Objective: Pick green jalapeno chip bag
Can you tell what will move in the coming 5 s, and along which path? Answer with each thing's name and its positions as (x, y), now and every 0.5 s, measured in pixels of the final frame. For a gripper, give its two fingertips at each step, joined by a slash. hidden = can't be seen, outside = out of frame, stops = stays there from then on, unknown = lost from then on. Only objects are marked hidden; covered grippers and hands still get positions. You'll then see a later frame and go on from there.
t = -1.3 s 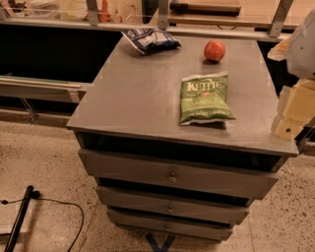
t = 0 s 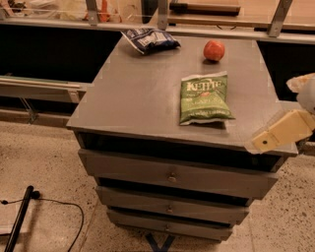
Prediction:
green jalapeno chip bag: (205, 99) (205, 99) (205, 99) (205, 99) (205, 99) (205, 99) (205, 99) (205, 99) (209, 98) (214, 97) (219, 95)
robot gripper with yellow fingers: (250, 149)/(288, 84) (246, 140)/(299, 90) (240, 123)/(304, 85) (224, 116)/(282, 76) (209, 110)/(261, 68) (204, 111)/(255, 71) (198, 113)/(246, 75) (191, 118)/(236, 79) (195, 118)/(231, 84) (203, 114)/(228, 89) (211, 111)/(225, 95)

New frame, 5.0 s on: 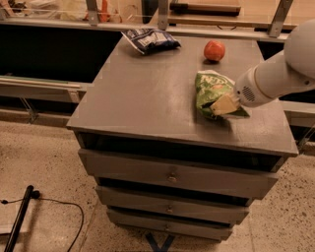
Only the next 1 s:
green jalapeno chip bag: (219, 95) (222, 73) (220, 53)
robot gripper with yellow fingers: (211, 111)/(225, 95) (216, 92)/(230, 75) (218, 76)/(232, 57)

